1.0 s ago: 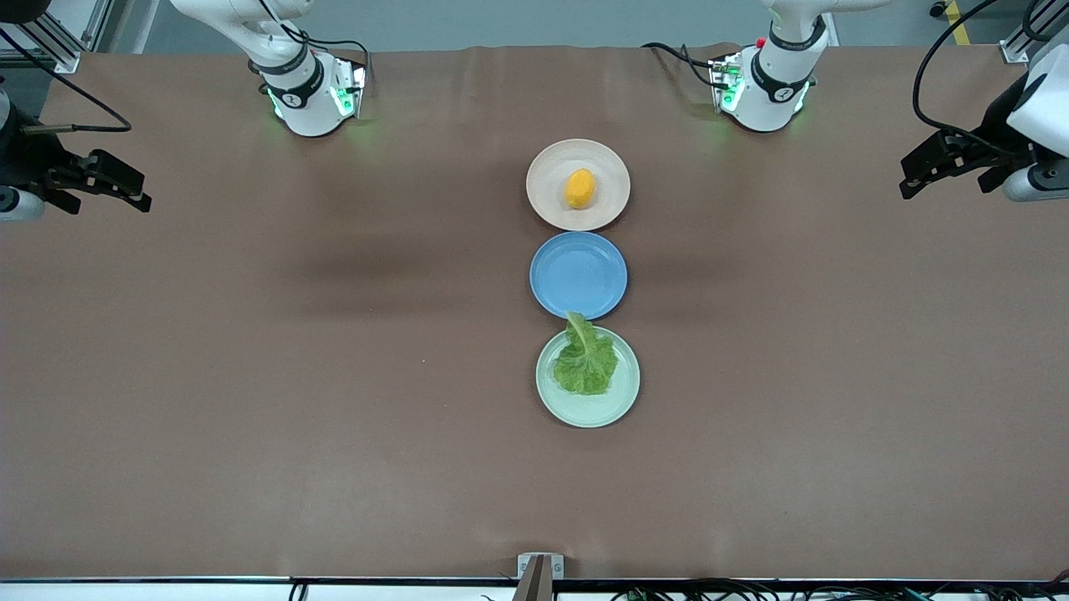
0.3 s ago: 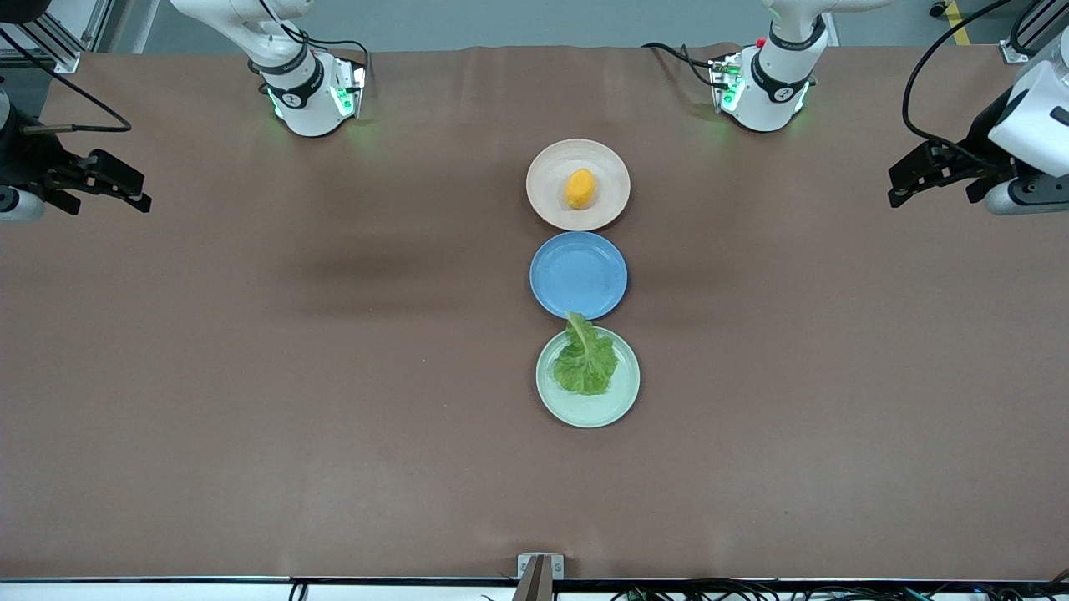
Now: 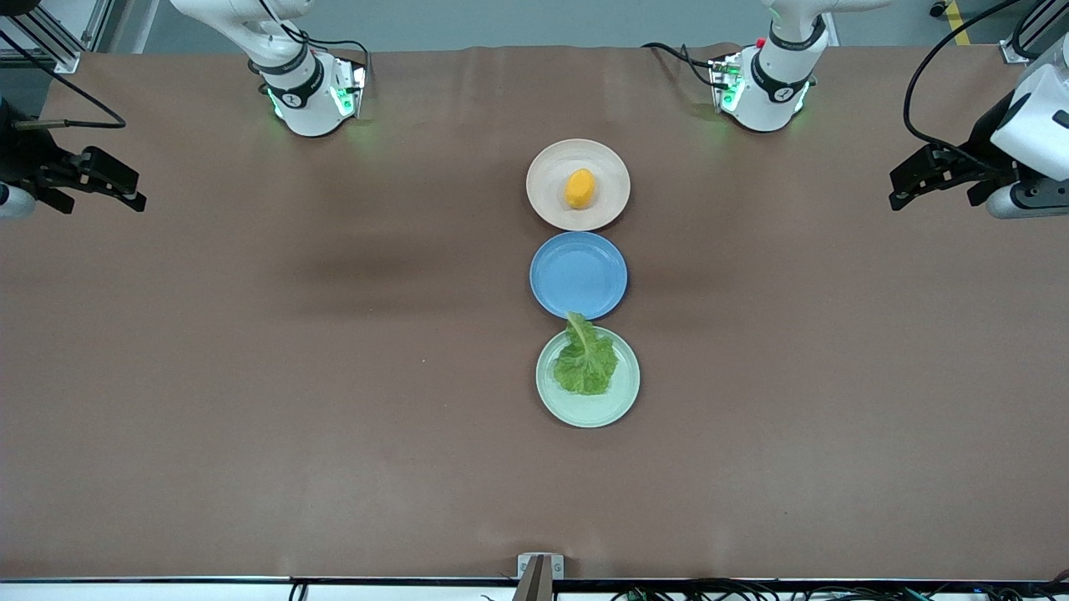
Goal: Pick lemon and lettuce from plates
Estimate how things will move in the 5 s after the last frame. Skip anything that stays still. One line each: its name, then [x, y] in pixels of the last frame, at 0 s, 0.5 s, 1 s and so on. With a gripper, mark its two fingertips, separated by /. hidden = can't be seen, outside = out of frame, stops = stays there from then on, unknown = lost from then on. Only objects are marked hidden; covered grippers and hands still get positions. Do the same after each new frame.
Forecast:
yellow lemon: [580, 187] [580, 187] [580, 187] [580, 187] [580, 187] [580, 187] hidden hidden [580, 187] [530, 217] [472, 253]
green lettuce leaf: [585, 359] [585, 359] [585, 359] [585, 359] [585, 359] [585, 359] [585, 359] [600, 369] [621, 383] [682, 387] [749, 388]
robot's left gripper: [895, 205]/[967, 201] [806, 248]/[872, 247] [676, 304]/[731, 294] [600, 332]/[643, 313] [568, 344]/[606, 327] [570, 346]/[600, 333] [576, 343]/[594, 336] [584, 343]/[586, 343] [606, 358]/[607, 358] [742, 366]/[744, 365] [799, 376]/[801, 375]
robot's right gripper: [76, 208]/[142, 206] [81, 214]/[146, 212] [97, 237]/[159, 235] [207, 242]/[264, 247] [413, 198]/[463, 212] [526, 185]/[567, 199] [550, 192]/[588, 207] [559, 175]/[597, 190] [567, 185]/[600, 198] [571, 195]/[596, 204] [511, 231]/[540, 240]

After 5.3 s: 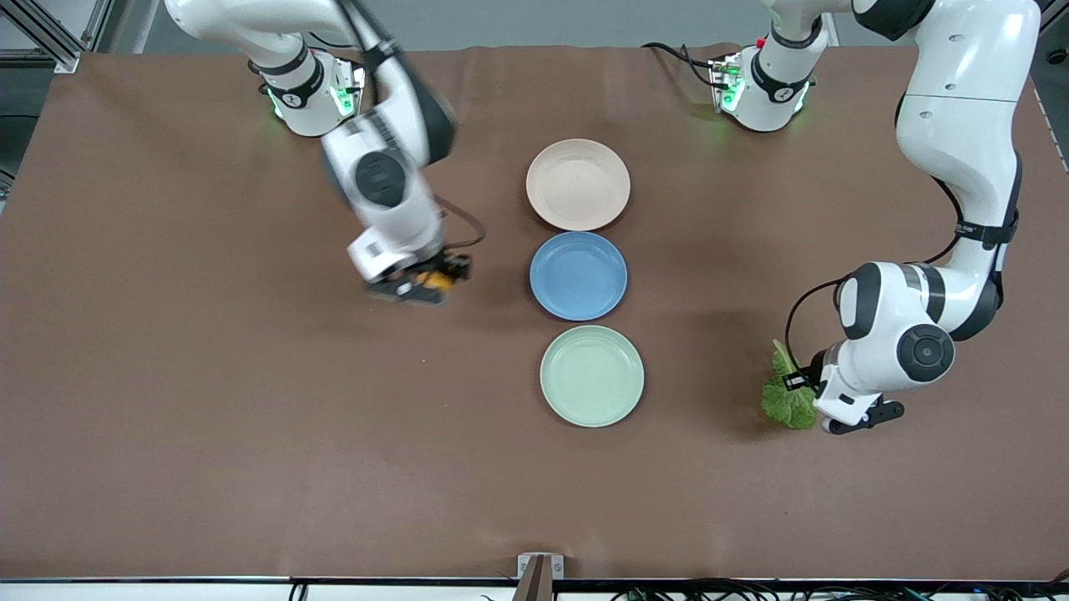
yellow lemon: [436, 275] [324, 315] [283, 336] [283, 345] [281, 356] stops
robot's left gripper: [791, 380]/[805, 376] [809, 391]/[856, 377] [868, 367]/[929, 359] [914, 306]/[985, 296] [908, 230]/[981, 225] [885, 195]/[956, 192] [886, 195]/[958, 192] [879, 196]/[948, 194] stops
robot's right gripper: [425, 273]/[455, 278] [303, 324]/[333, 325] [264, 341]/[292, 340] [270, 349]/[297, 346] [270, 359]/[297, 357] [256, 359]/[296, 355] [202, 334]/[250, 332] [137, 293]/[194, 291] [100, 298]/[161, 298] [92, 282]/[154, 283] [90, 249]/[151, 249]

